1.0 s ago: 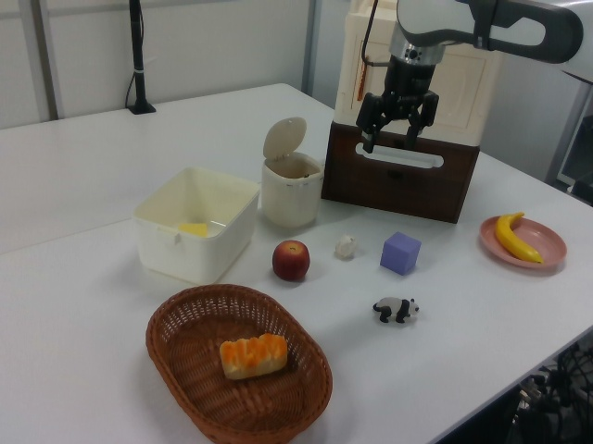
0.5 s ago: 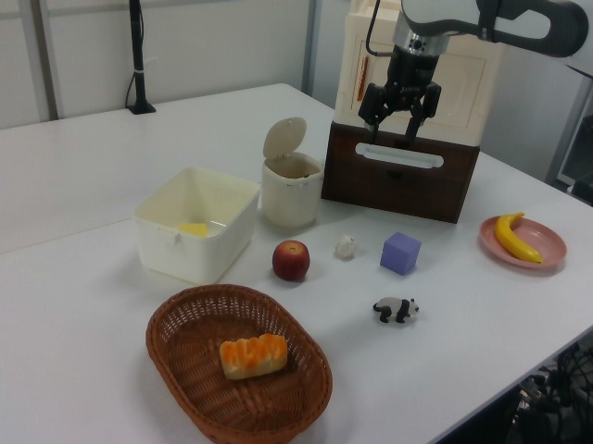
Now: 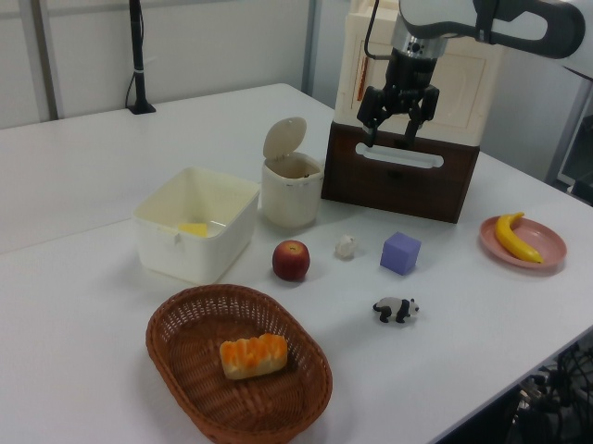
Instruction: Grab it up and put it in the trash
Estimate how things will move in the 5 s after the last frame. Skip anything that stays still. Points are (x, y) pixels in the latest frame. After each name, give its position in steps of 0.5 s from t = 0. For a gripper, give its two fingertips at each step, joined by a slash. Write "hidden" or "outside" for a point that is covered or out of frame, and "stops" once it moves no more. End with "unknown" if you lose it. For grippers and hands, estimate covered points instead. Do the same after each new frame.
white crumpled paper ball: (346, 247) (346, 247) (346, 247) (346, 247) (346, 247) (346, 247) (346, 247) (346, 247) (348, 247) (348, 243) (352, 183)
gripper: (406, 142)/(368, 145) (388, 155)/(352, 161) (376, 175)/(341, 182) (378, 195)/(344, 203) (376, 207)/(343, 216) (373, 224)/(340, 234) (372, 232)/(340, 243) (366, 238)/(335, 249) (356, 246)/(342, 251) (351, 243)/(345, 245) (357, 176)/(353, 177)

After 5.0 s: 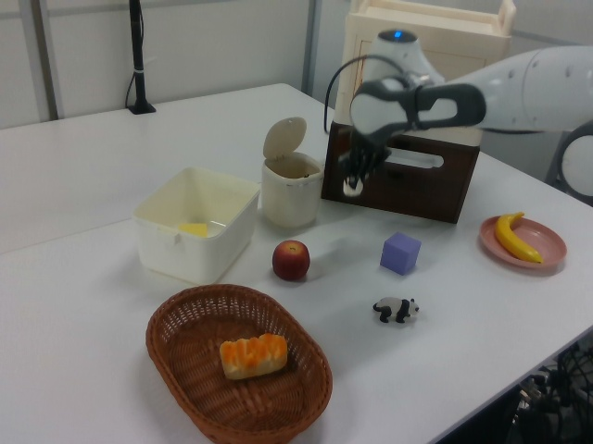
white crumpled paper ball: (352, 186) (347, 154) (326, 139) (305, 146) (297, 161) hidden hidden hidden hidden hidden hidden
gripper: (356, 183)/(352, 184) (355, 148)/(351, 149) (329, 138)/(325, 139) (308, 145)/(305, 146) (299, 162)/(295, 164) (309, 161)/(287, 171) (317, 140)/(287, 153) (369, 119)/(334, 128) (397, 135)/(360, 139) (398, 162)/(362, 166) (397, 163)/(361, 167)

